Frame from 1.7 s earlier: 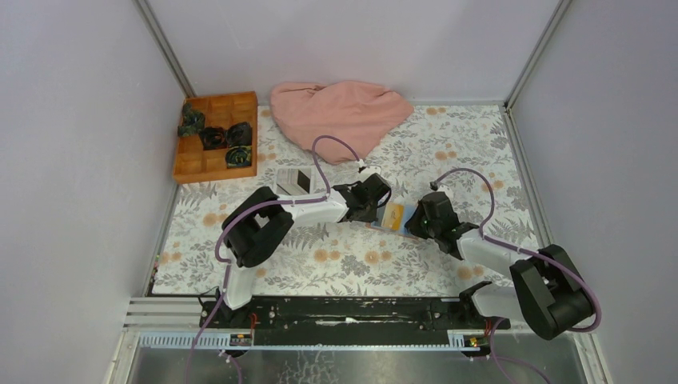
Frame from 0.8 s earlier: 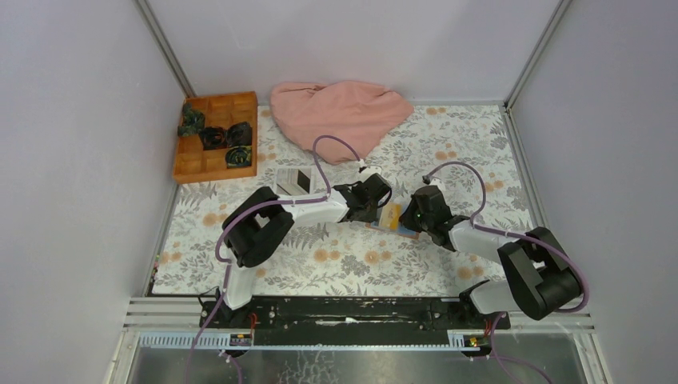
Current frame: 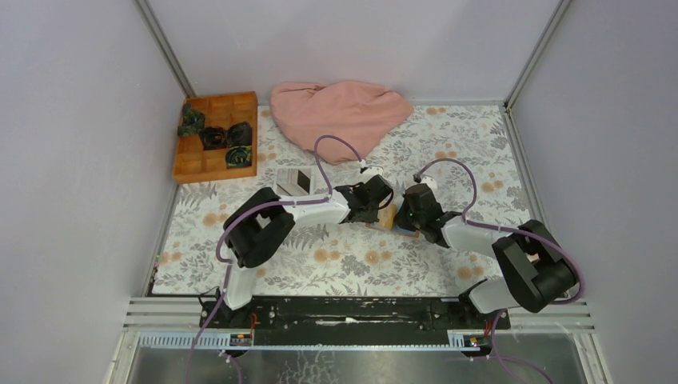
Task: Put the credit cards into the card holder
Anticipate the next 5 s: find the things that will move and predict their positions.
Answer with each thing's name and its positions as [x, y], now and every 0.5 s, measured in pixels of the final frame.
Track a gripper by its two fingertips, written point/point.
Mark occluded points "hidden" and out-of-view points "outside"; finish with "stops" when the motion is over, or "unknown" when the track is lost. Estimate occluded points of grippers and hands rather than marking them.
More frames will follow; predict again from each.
robot's left gripper: [370, 215]/[370, 215] [369, 215]/[370, 215] [365, 213]/[370, 214] [359, 202]/[368, 203] [317, 176]/[336, 174] [289, 170]/[311, 166] [282, 175]/[303, 172] [280, 179]/[301, 177] [278, 179]/[297, 178] stops

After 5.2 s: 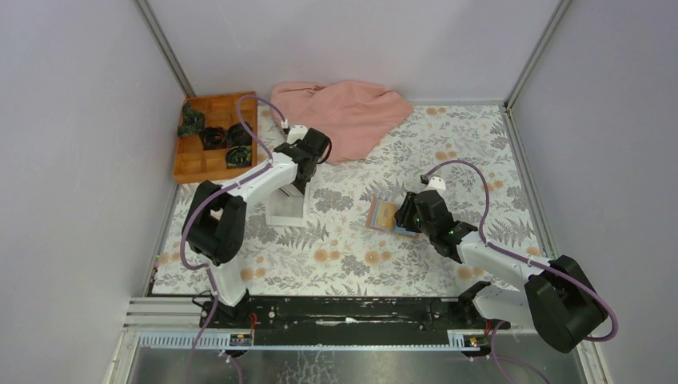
black credit card: [299, 184] [297, 184] [292, 180] [315, 180] [338, 179] [362, 178] [374, 208] [376, 222] [376, 228] [375, 226] [379, 218]
robot's left gripper: [280, 176]/[292, 175] [286, 175]/[289, 175] [290, 171]/[290, 171] [292, 162]/[292, 162] [336, 160]/[336, 160] [356, 170]/[356, 170] [371, 199]/[371, 199] [371, 212]/[371, 212] [372, 214]/[372, 214] [367, 197]/[371, 201] [349, 180]/[357, 183]
robot's right gripper: [396, 214]/[405, 216] [396, 214]/[405, 216] [396, 214]/[405, 216] [396, 212]/[406, 213] [388, 194]/[407, 192] [381, 197]/[398, 189] [386, 214]/[399, 202] [384, 224]/[393, 215] [381, 227]/[381, 227] [380, 227]/[380, 227] [384, 219]/[384, 219]

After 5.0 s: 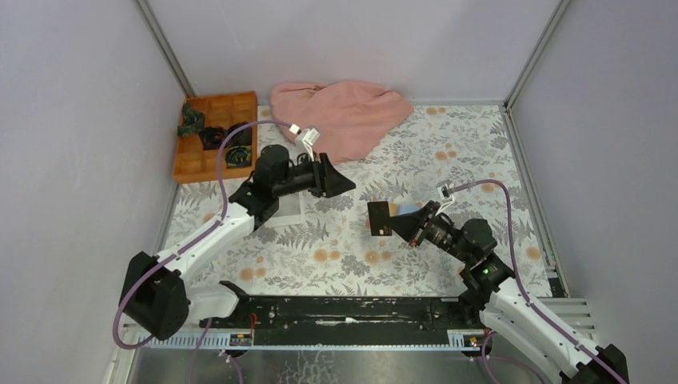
black credit card: [379, 217] [380, 210] [379, 207] [378, 206] [379, 206] [379, 201] [388, 213] stops
robot's left gripper: [348, 181]/[356, 183] [358, 194]/[362, 196] [368, 200]/[370, 203] [374, 205]/[376, 208] [377, 205]/[377, 205] [378, 201]/[378, 201] [388, 214]/[388, 214] stops
robot's right gripper: [385, 219]/[385, 219] [387, 210]/[387, 210] [385, 207]/[385, 207] [384, 206]/[384, 206] [383, 207]/[385, 206] [396, 205]/[404, 206] [412, 211]/[412, 211] [415, 220]/[415, 220] stops

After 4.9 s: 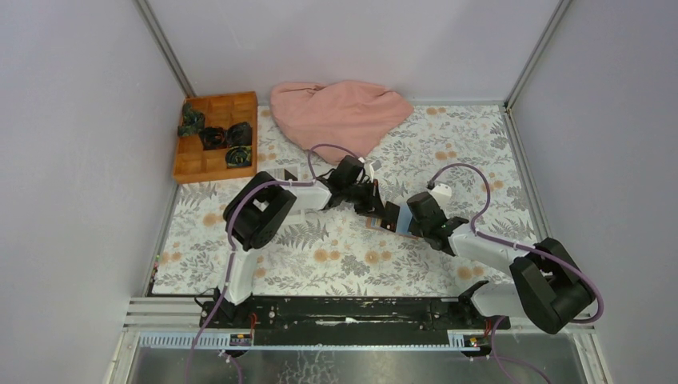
black credit card: [390, 216] [392, 216] [392, 216] [393, 217] [394, 218] [395, 219] [397, 220] [399, 221] stops
robot's left gripper: [387, 214]/[387, 214] [389, 213]/[389, 213] [390, 214]/[390, 214] [391, 215]/[391, 215] [392, 215]/[392, 215] [393, 216]/[393, 216] [397, 219]/[397, 219] [396, 218]/[396, 218] [397, 218]/[397, 218] [399, 219]/[399, 219] [398, 220]/[404, 218]

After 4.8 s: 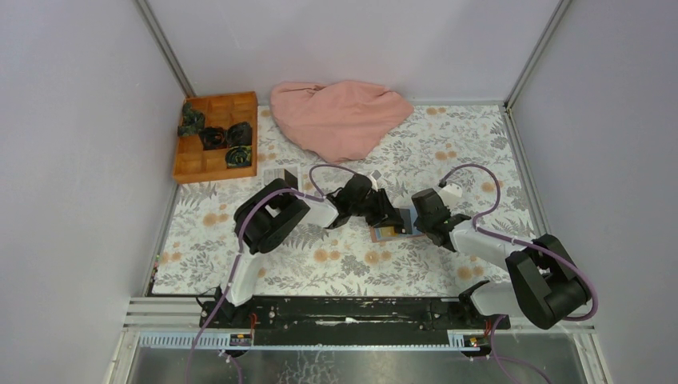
robot's left gripper: [398, 220]/[402, 218] [397, 220]/[405, 216] [393, 220]/[407, 216] [388, 220]/[401, 217] [387, 218]/[402, 216] [386, 218]/[412, 214] stops

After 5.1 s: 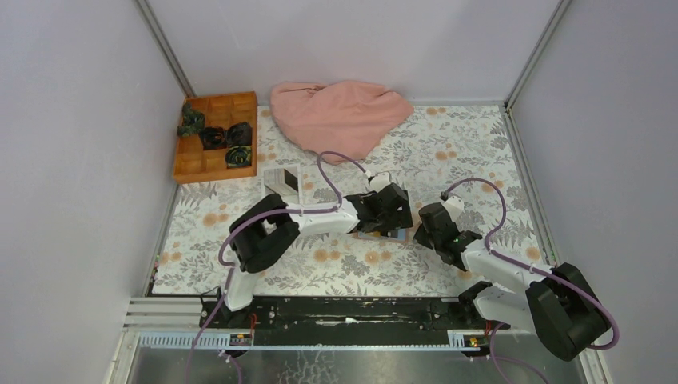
robot's left gripper: [381, 223]/[408, 219] [372, 223]/[400, 221] [372, 225]/[399, 222] [376, 225]/[402, 220] [374, 226]/[399, 218] [378, 227]/[401, 217] [372, 226]/[394, 214] [358, 221]/[381, 212] [366, 210]/[367, 210] [372, 223]/[372, 223] [371, 226]/[371, 226]
robot's right gripper: [418, 232]/[418, 232] [417, 232]/[417, 232] [406, 235]/[406, 235] [400, 235]/[400, 235] stops

